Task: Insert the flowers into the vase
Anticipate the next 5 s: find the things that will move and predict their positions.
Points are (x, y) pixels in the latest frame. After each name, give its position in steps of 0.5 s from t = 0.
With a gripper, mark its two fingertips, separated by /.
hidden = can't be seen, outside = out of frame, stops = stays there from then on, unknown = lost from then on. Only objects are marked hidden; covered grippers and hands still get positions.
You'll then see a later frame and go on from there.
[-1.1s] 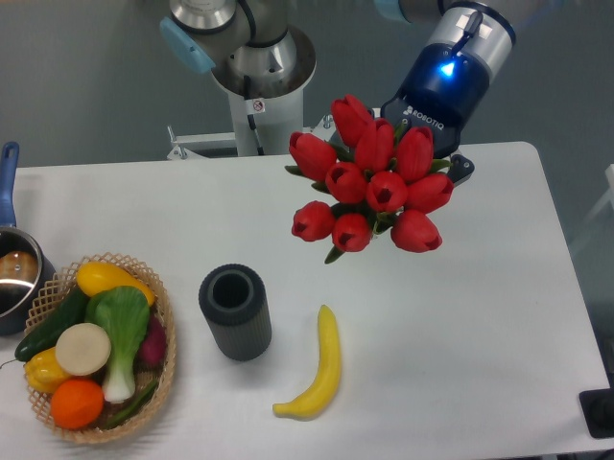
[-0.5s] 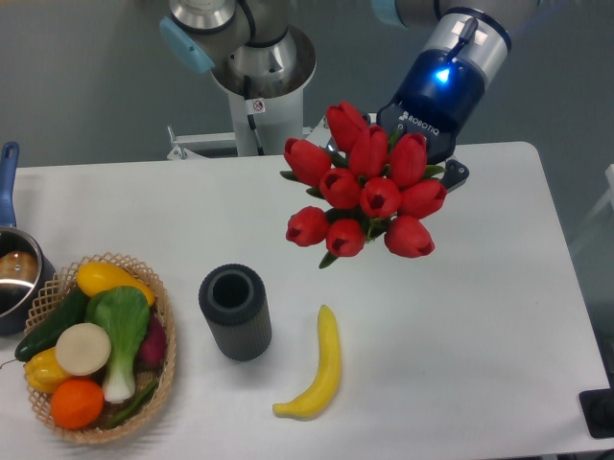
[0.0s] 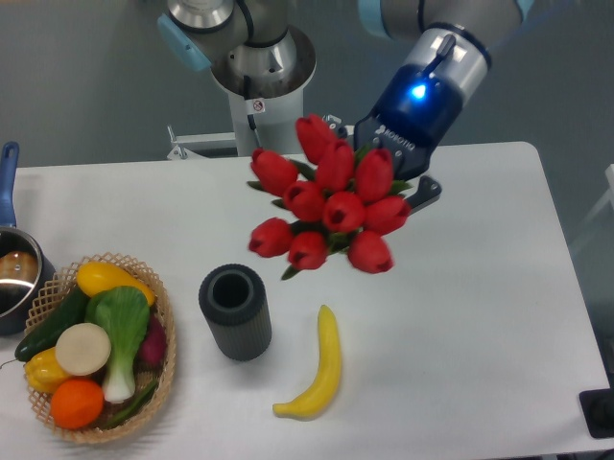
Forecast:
red tulip bouquet: (328, 203) (234, 233) (197, 225) (178, 213) (182, 200) (195, 211) (201, 219) (206, 225) (215, 241) (221, 254) (225, 261)
gripper: (342, 243)/(317, 227) (260, 276)/(239, 258) (217, 268)/(200, 248) (200, 259)/(184, 238) (197, 247)/(182, 226) (211, 263)/(196, 241) (213, 266)/(199, 246) (213, 268)/(199, 248) (224, 283)/(210, 263) (229, 292)/(215, 272) (233, 294)/(219, 275)

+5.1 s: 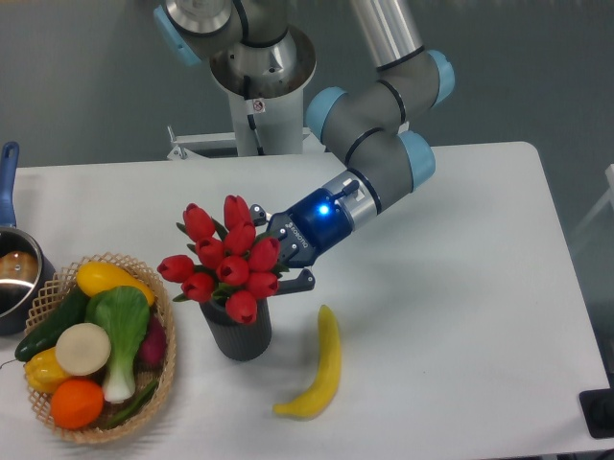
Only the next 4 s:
red tulip bouquet: (225, 263) (225, 270) (224, 274) (221, 273) (220, 271) (219, 268) (214, 260) stops
gripper: (233, 296)/(219, 277) (234, 302)/(221, 283) (236, 306)/(221, 285) (242, 309)/(220, 279) (247, 311)/(221, 275) (263, 309)/(226, 262) (272, 284)/(235, 243) (324, 244)/(282, 215) (414, 208)/(357, 187)

